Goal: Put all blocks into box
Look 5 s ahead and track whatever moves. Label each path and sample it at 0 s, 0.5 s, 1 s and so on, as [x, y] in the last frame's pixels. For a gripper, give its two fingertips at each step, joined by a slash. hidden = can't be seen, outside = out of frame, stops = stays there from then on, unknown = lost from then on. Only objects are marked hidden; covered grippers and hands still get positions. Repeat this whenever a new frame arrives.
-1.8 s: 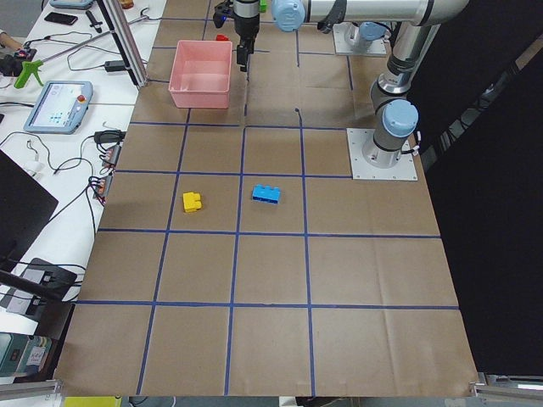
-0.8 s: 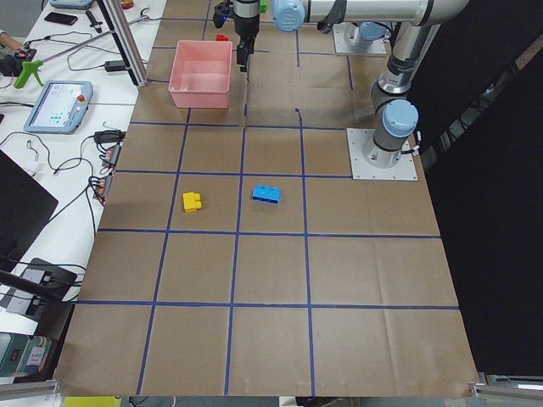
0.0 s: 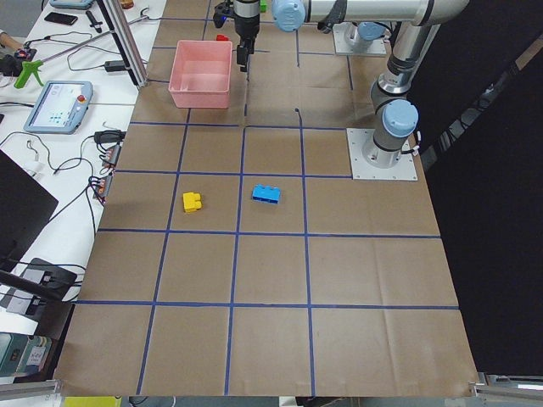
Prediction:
blue block: [266, 194] [266, 194] [266, 194] [266, 194] [266, 194] [266, 194] [266, 194] [266, 194] [261, 192] [253, 181] [237, 145]
robot's left gripper: [244, 72]/[250, 56] [242, 79]/[248, 62] [240, 122]/[243, 102] [243, 169]/[248, 147] [256, 189]/[261, 168] [265, 198]/[271, 177] [266, 203]/[271, 183] [266, 204]/[270, 186] [266, 201]/[269, 190] [257, 184]/[258, 181] [245, 155]/[246, 152]
robot's right gripper: outside outside outside outside outside outside [261, 5]/outside [263, 10]/[261, 2] [264, 10]/[262, 4] [263, 2]/outside outside

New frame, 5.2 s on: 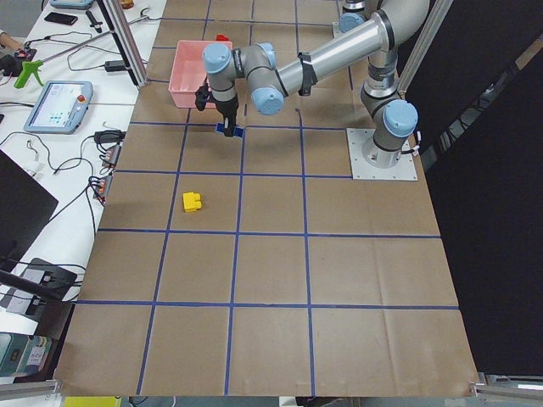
blue block: [230, 130] [221, 113] [212, 96] [205, 85] [205, 85] [205, 85] hidden [205, 85] stops
green block: hidden hidden hidden hidden hidden [236, 13] [223, 39] [208, 52] [204, 62] stops
robot's left gripper: [234, 133]/[235, 130] [213, 87]/[214, 83] [203, 74]/[204, 71] [206, 79]/[206, 68] [201, 91]/[203, 73] [200, 121]/[206, 103] [200, 157]/[213, 140] [188, 179]/[207, 165] [182, 198]/[202, 185] [185, 207]/[206, 196] [183, 210]/[204, 199]
robot's right gripper: outside outside outside outside outside [236, 21]/[239, 12] [224, 48]/[228, 40] [205, 60]/[208, 52] [202, 61]/[206, 49] [200, 37]/[204, 26] [207, 12]/[209, 2]

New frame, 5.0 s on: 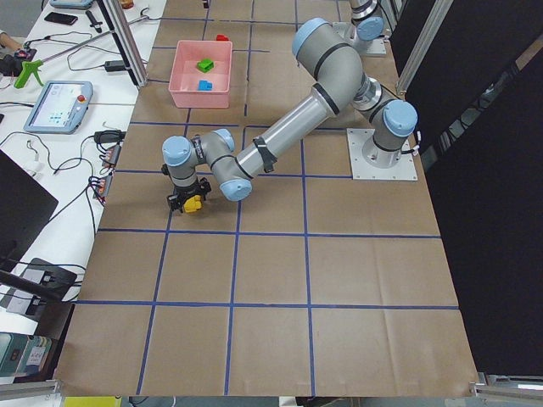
yellow block: [192, 202] [192, 203] [193, 203] [193, 203] [193, 183] [192, 152] [191, 121] [193, 86] [202, 85] [210, 86] [219, 87]
red block: [222, 39] [222, 39] [222, 39] [222, 39] [222, 37] [221, 33] [220, 30] [226, 5] hidden hidden hidden
robot's left gripper: [183, 210]/[204, 199] [186, 212]/[205, 201] [187, 211]/[205, 201] [189, 210]/[203, 202] [187, 205]/[201, 197] [183, 167]/[197, 159] [187, 127]/[197, 119] [196, 95]/[200, 85] [204, 85]/[208, 75] [210, 73]/[215, 58] [226, 58]/[230, 43]
robot's right gripper: [208, 11]/[210, 1] [226, 13]/[227, 3] [224, 27]/[226, 16] [223, 40]/[225, 29] [224, 47]/[226, 37] [225, 45]/[226, 41] [222, 34]/[222, 30] [228, 11]/[229, 7] [234, 2]/outside [236, 0]/outside [235, 11]/[236, 7]

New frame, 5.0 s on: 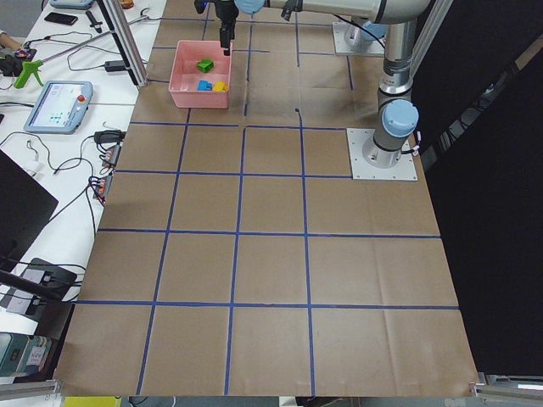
red block: hidden hidden [215, 57] [212, 61] [207, 67] [203, 72] stops
robot's left gripper: [227, 57]/[231, 42] [245, 56]/[248, 40] [254, 64]/[255, 47] [253, 60]/[254, 44] stops
robot's right gripper: [235, 13]/[236, 8] [227, 47]/[229, 42] [218, 64]/[220, 59] [211, 53]/[216, 42] [212, 45]/[217, 33] [212, 45]/[217, 33] [216, 35]/[221, 23] [237, 5]/outside outside outside outside

